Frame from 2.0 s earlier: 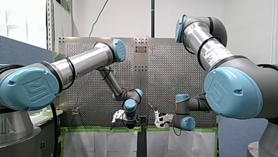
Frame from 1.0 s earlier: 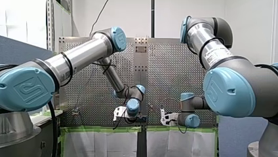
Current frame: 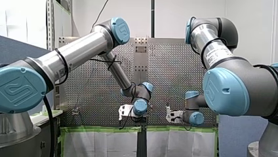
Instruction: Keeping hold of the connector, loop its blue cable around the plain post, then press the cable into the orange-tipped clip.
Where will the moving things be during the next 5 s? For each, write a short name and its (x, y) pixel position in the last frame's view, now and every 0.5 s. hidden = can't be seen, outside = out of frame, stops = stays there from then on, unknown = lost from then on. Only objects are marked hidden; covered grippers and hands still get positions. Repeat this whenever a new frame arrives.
blue cable with connector: (125, 98) (125, 97) (126, 97) (126, 96) (127, 96) (127, 95) (128, 94) stops
robot's left gripper: (138, 115) (139, 115) (141, 111) (141, 109) (139, 108) (137, 106) (137, 103) (135, 100) stops
robot's right gripper: (172, 114) (174, 114) (174, 113) (175, 112) (175, 111) (176, 110) (176, 107) (177, 104) (178, 102) stops

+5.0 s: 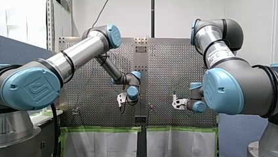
blue cable with connector: (129, 93) (129, 93) (129, 94) (129, 95) (129, 96) (130, 97) (130, 97) (130, 97) (130, 97) (129, 98) (129, 100)
robot's left gripper: (135, 99) (135, 101) (137, 103) (138, 108) (144, 107) (148, 108) (149, 108) (150, 108) (150, 108) (149, 102) (146, 93)

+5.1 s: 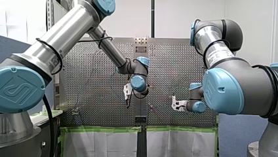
robot's left gripper: (145, 91) (142, 86) (137, 82) (132, 79) (129, 73) (124, 66) (125, 71) (123, 73) stops

